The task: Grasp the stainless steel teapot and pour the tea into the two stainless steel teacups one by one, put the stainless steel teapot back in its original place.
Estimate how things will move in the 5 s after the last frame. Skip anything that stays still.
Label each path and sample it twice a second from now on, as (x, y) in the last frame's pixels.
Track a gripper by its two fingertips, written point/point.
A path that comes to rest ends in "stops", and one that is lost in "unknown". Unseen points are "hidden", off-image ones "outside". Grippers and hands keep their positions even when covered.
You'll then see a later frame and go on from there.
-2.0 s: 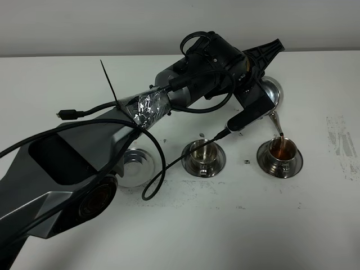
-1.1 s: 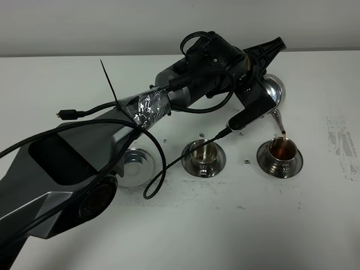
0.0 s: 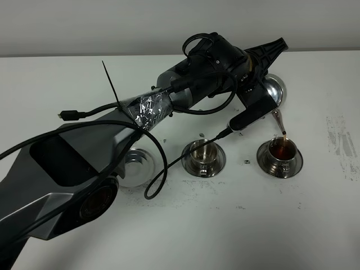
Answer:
stainless steel teapot: (267, 97) (267, 97) (267, 97) (267, 97) (268, 97) (269, 97) (275, 95) (278, 84) (267, 89) (255, 97) (250, 105)
black robot gripper: (254, 84)/(260, 78) (254, 84)/(261, 78) (254, 84)/(261, 78) (254, 84)/(261, 78) (254, 84)/(261, 78) (255, 85)/(261, 79) (258, 87)/(263, 80) (257, 88)/(258, 79) (247, 97)/(244, 89) (237, 106)/(232, 99) (232, 116)/(227, 108)

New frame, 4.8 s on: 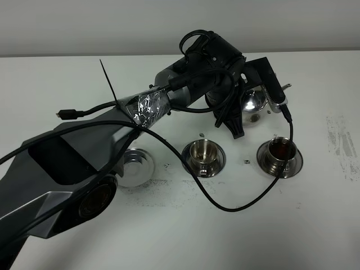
stainless steel teapot: (250, 103) (249, 108) (248, 86) (242, 63) (216, 74) (178, 86) (160, 97) (157, 112) (154, 118) (150, 112) (156, 116)
black robot gripper: (233, 113)/(228, 106) (231, 118)/(226, 111) (230, 97)/(224, 89) (223, 74)/(218, 67) (196, 85)/(190, 78) (158, 98)/(152, 90) (138, 107)/(134, 98) (133, 116)/(131, 107) (129, 119)/(129, 109) (127, 110)/(128, 100) (133, 110)/(136, 101)

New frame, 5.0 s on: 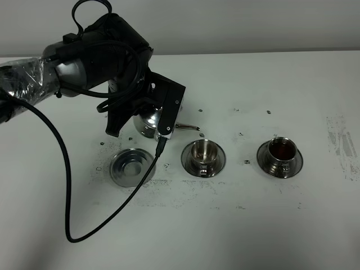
stainless steel teapot: (156, 116) (156, 114) (157, 111) (161, 110) (161, 109) (162, 107) (162, 105) (163, 103) (164, 102) (166, 102) (167, 101)
black robot gripper: (133, 110)/(137, 101) (135, 104)/(140, 96) (137, 100)/(143, 92) (142, 98)/(148, 90) (144, 96)/(151, 89) (145, 94)/(152, 87) (146, 92)/(153, 85) (147, 90)/(154, 83) (148, 89)/(155, 82) (150, 89)/(157, 82) (152, 88)/(158, 81)

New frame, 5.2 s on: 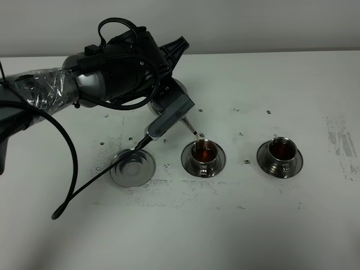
stainless steel teapot: (168, 101) (168, 101) (170, 101) (173, 102) (174, 102) (175, 101) (175, 101) (175, 101) (176, 100) (180, 100) (177, 96)
black robot gripper: (152, 88)/(159, 81) (152, 88)/(159, 81) (155, 88)/(162, 82) (158, 88)/(166, 82) (160, 88)/(167, 82) (161, 87)/(168, 82) (161, 87)/(168, 82) (161, 87)/(168, 82) (161, 87)/(168, 81) (162, 89)/(168, 82) (161, 95)/(162, 88)

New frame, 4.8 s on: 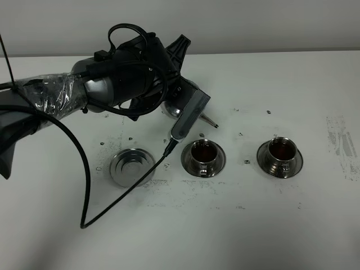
stainless steel teapot: (182, 100) (173, 91) (170, 104) (171, 114) (167, 104) (152, 111) (139, 136) (133, 152) (132, 157) stops
black robot gripper: (163, 91)/(168, 83) (158, 100)/(155, 93) (158, 121)/(151, 115) (159, 131)/(152, 125) (155, 122)/(148, 116) (137, 130)/(130, 124) (124, 155)/(116, 149) (118, 170)/(111, 165) (116, 176)/(109, 170) (117, 176)/(109, 170) (121, 178)/(106, 168)

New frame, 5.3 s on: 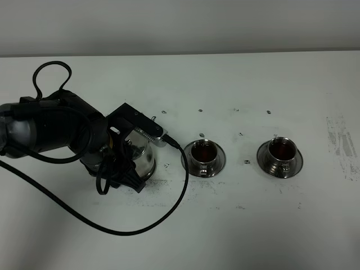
black robot gripper: (125, 182)/(100, 165) (113, 167)/(88, 150) outside outside outside outside outside outside outside outside outside

